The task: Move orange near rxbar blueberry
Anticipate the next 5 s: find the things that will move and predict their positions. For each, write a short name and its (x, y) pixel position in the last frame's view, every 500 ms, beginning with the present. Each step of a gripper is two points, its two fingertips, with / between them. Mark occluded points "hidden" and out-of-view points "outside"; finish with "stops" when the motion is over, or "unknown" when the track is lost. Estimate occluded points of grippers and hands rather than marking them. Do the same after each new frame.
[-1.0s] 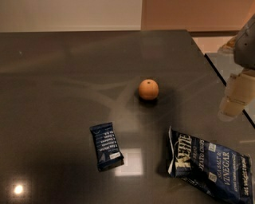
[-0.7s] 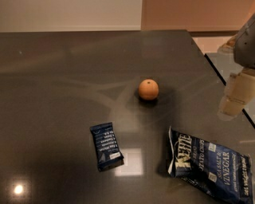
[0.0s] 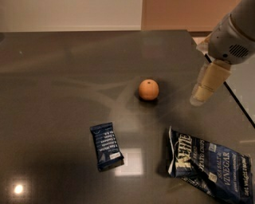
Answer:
orange: (149, 90) (149, 90) (149, 90) (149, 90) (149, 90) (148, 90) (145, 91) (140, 94) (133, 102) (131, 109) (129, 114)
robot gripper: (195, 102)/(198, 48) (180, 104)/(184, 54) (164, 106)/(169, 60) (152, 106)/(157, 67) (148, 104)/(151, 75) (145, 101)/(146, 82) (143, 100)/(142, 83) (139, 103)/(137, 85) (133, 112)/(129, 92) (131, 119)/(126, 98) (129, 124)/(125, 102)

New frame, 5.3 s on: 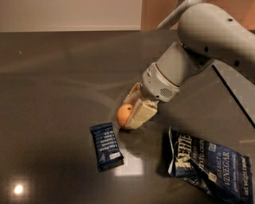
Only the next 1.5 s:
robot gripper: (128, 127)/(124, 105) (129, 128)/(124, 106) (134, 134)/(128, 98) (140, 140)/(131, 90)

